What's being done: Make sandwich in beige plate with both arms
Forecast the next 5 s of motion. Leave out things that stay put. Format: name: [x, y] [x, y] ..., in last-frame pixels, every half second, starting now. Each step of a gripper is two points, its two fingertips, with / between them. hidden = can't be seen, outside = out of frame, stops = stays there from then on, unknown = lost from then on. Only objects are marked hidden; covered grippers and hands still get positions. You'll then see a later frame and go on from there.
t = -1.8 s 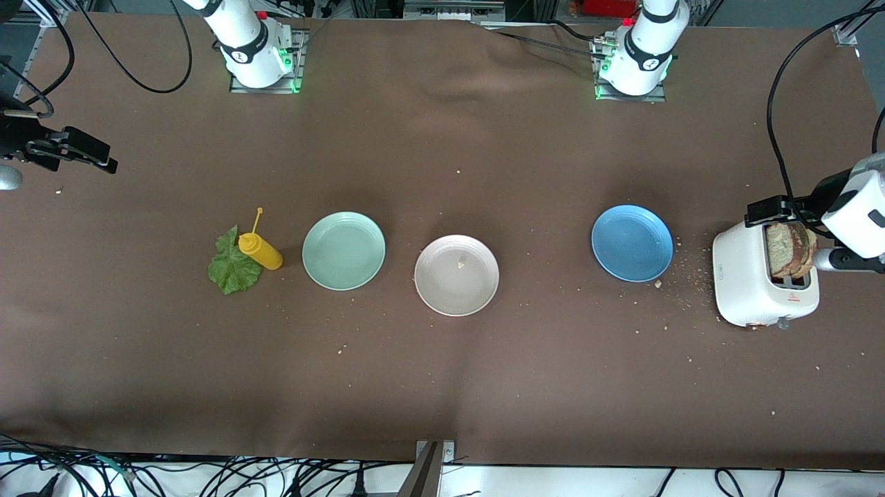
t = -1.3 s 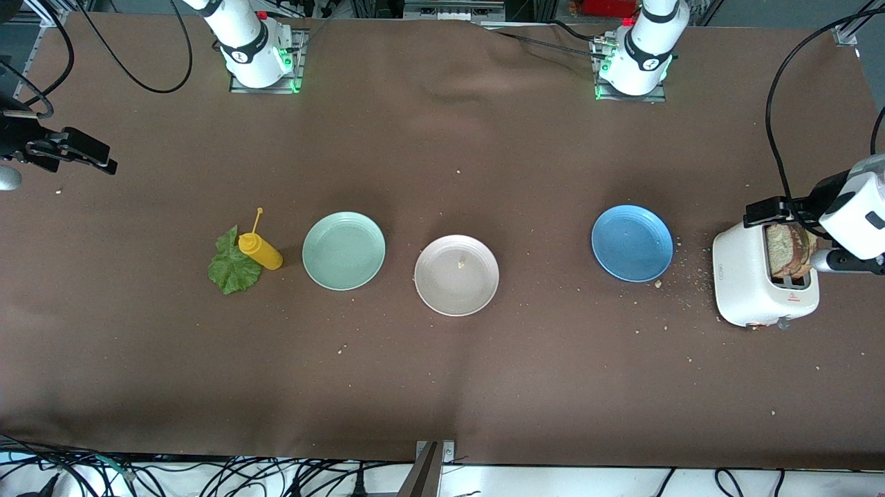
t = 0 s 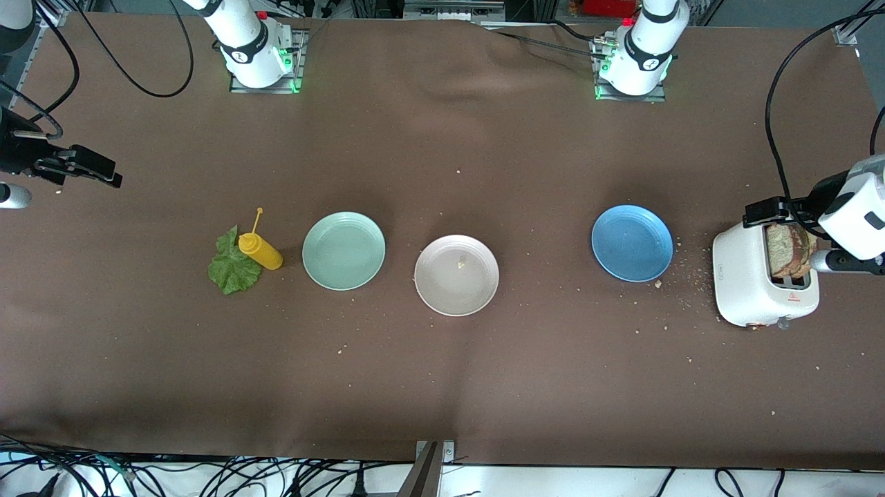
robot's left gripper: [745, 222]/[800, 223] [745, 222]/[800, 223] [742, 223]/[797, 224] [740, 223]/[794, 225] [740, 223]/[794, 225] [740, 223]/[794, 225] [740, 226]/[793, 227] [749, 252]/[799, 250] [762, 262]/[808, 264] [765, 260]/[809, 262] [759, 256]/[794, 257]
robot's right gripper: [65, 180]/[117, 183] [67, 180]/[119, 183] [75, 181]/[127, 183] [85, 183]/[137, 183] [83, 182]/[135, 183] [82, 182]/[135, 183] [82, 182]/[135, 183] [83, 183]/[136, 183] [85, 184]/[138, 184] [111, 191]/[162, 186] [114, 231]/[152, 202]

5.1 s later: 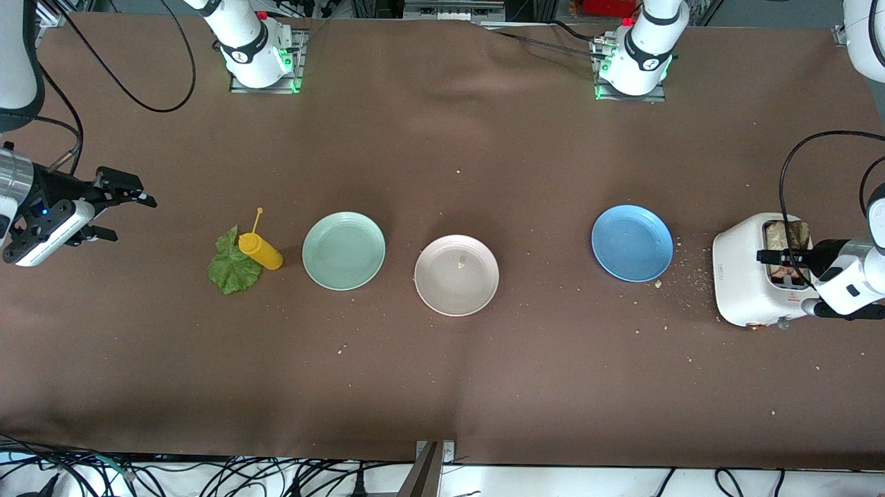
bread slice: [783, 251] [780, 251] [780, 251] [780, 251] [784, 251] [749, 246] [643, 240] [523, 241] [467, 256] [451, 257] [437, 258]
yellow mustard bottle: [260, 250] [260, 250] [260, 250] [260, 250] [260, 250] [260, 249] [244, 246] [210, 240] stops
robot's left gripper: [759, 255]/[791, 256] [769, 251]/[778, 251] [771, 249]/[789, 250] [769, 249]/[786, 250] [781, 252]/[786, 252] [779, 237]/[783, 238] [645, 228]/[648, 229] [523, 236]/[526, 237] [471, 251]/[475, 251] [445, 254]/[448, 253] [440, 253]/[443, 253]
robot's right gripper: [116, 235]/[152, 205] [158, 266]/[177, 226] [200, 270]/[209, 231] [231, 272]/[235, 234] [250, 269]/[252, 231] [265, 263]/[265, 235] [258, 251]/[258, 245] [213, 243]/[213, 239] [215, 236]/[215, 235] stops

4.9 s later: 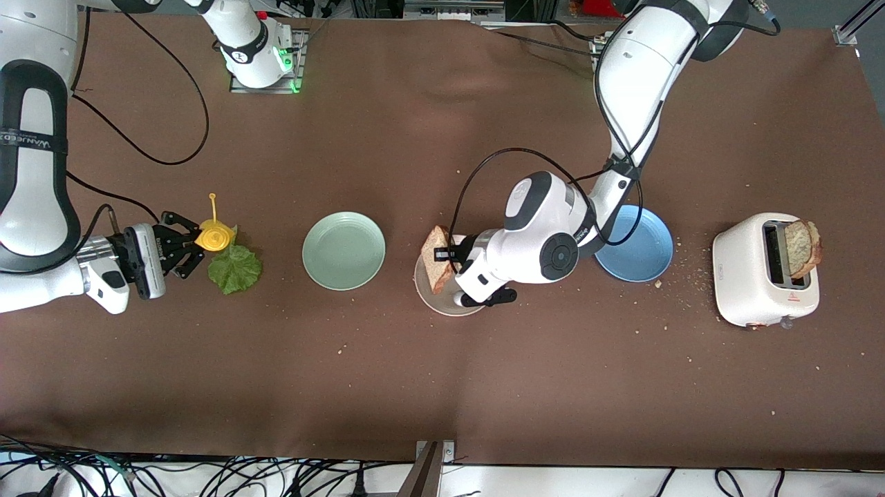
bread slice: [437, 258] [438, 259] [444, 261] [453, 266] stops
yellow mustard bottle: [216, 236] [216, 236] [216, 236] [226, 238] [256, 246] [290, 255] hidden [359, 240] [383, 223] [377, 224] [354, 225]
robot's left gripper: [439, 252]/[443, 252] [442, 254]/[445, 254] [444, 259]/[456, 258] [457, 272]/[476, 270] [503, 302]/[537, 295] [601, 316]/[636, 303] [675, 311]/[712, 302] [711, 282]/[756, 276] [750, 254]/[802, 247] [780, 244]/[833, 235] [777, 246]/[830, 236]
robot's right gripper: [221, 236]/[221, 234] [221, 236]/[221, 234] [221, 236]/[221, 234] [226, 236]/[226, 235] [245, 246]/[245, 245] [303, 261]/[303, 260] [338, 256]/[338, 255] [367, 251]/[367, 250] [389, 227]/[389, 226] [380, 232]/[380, 232] [359, 234]/[360, 233]

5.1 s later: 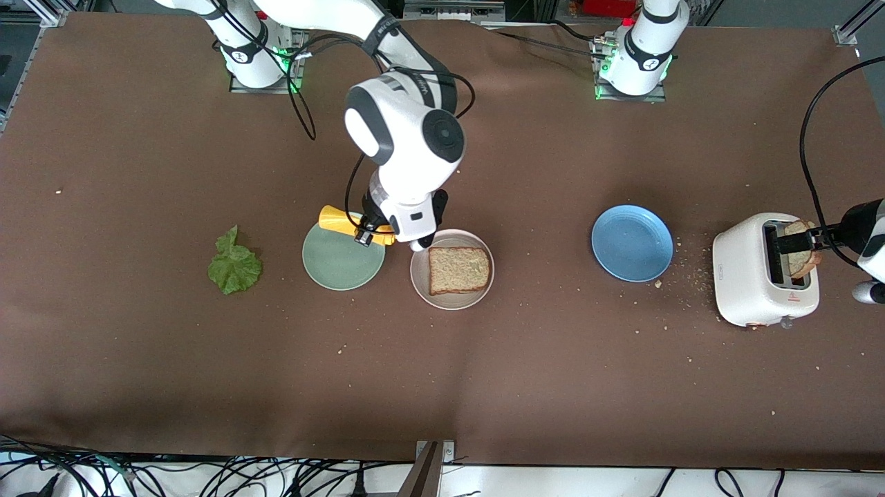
yellow mustard bottle: [351, 225] [327, 235] [304, 245] [274, 249] stops
green lettuce leaf: [234, 264] [234, 264] [234, 264] [234, 264] [234, 264] [234, 264] [234, 264] [234, 264] [234, 264] [227, 265] [216, 268]
robot's left gripper: [777, 245]/[830, 236] [774, 246]/[827, 237] [769, 246]/[820, 238] [767, 246]/[818, 237] stops
robot's right gripper: [358, 233]/[359, 232] [338, 245]/[339, 244] [311, 256]/[311, 255] [281, 250]/[281, 249] [282, 246]/[281, 245] [283, 253]/[275, 231] [245, 262]/[235, 225] [200, 275]/[207, 240] [206, 286]/[221, 255] [216, 269]/[221, 259] [199, 265]/[199, 264]

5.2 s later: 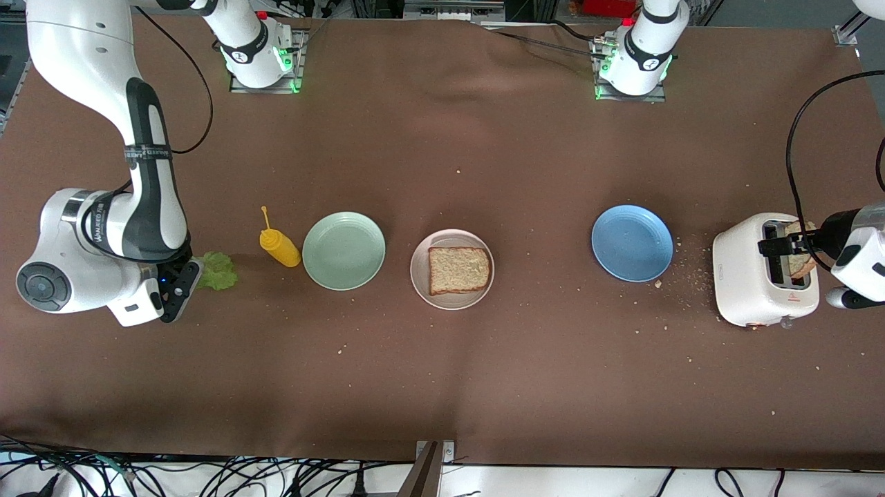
bread slice: [801, 250] [801, 250] [801, 250] [801, 250] [801, 250] [803, 250] [816, 249] [803, 237] [695, 242] [576, 242] [494, 241]
green lettuce leaf: [212, 269] [208, 236] [275, 221] [366, 257] [430, 277] [448, 277] stops
robot's left gripper: [761, 247]/[812, 238] [764, 246]/[815, 238] [791, 246]/[842, 240] [807, 252]/[855, 249] [797, 260]/[842, 256] [798, 254]/[825, 252] [820, 251]/[825, 251] [828, 235]/[833, 235] [709, 246]/[711, 246] [582, 243]/[584, 244] [501, 243]/[504, 244]
robot's right gripper: [189, 263]/[189, 262] [183, 227]/[184, 226] [258, 201]/[259, 201] [357, 248]/[358, 247] [434, 261]/[435, 261] [452, 270]/[453, 270] [436, 261]/[449, 266] [377, 252]/[413, 256] [271, 248]/[315, 252] [159, 244]/[209, 244] [111, 215]/[164, 215]

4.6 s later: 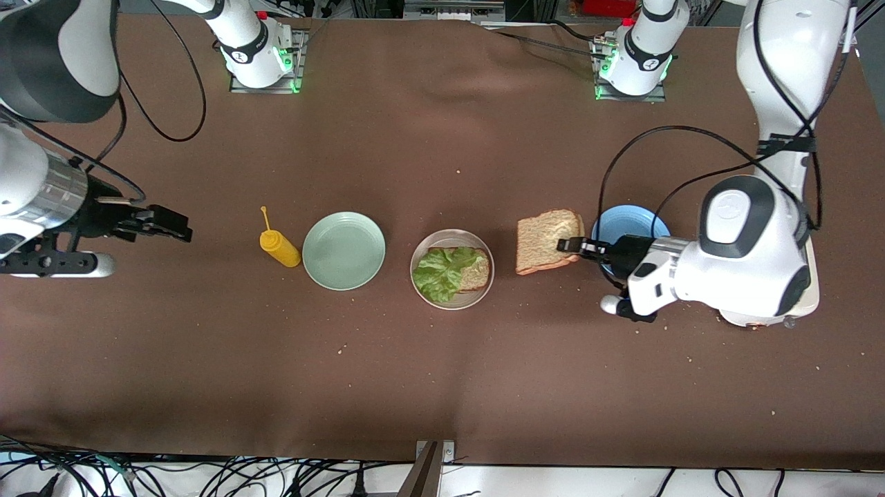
bread slice: [549, 242] [488, 243] [463, 248] [445, 252] [447, 253] [454, 255] [462, 258] stops
robot's left gripper: [559, 244]/[562, 245] [498, 244]/[502, 244] [466, 251]/[469, 251] [450, 252]/[454, 252] [453, 255]/[456, 255] [456, 265]/[479, 264] [479, 288]/[508, 283] [548, 320]/[578, 311] [652, 309]/[688, 299] [733, 275]/[781, 267] [762, 197]/[816, 194]
robot's right gripper: [136, 236]/[188, 236] [111, 211]/[162, 211] [89, 167]/[143, 168] [88, 168]/[142, 169] [88, 165]/[141, 167] [86, 165]/[140, 166] [87, 164]/[141, 166] stops

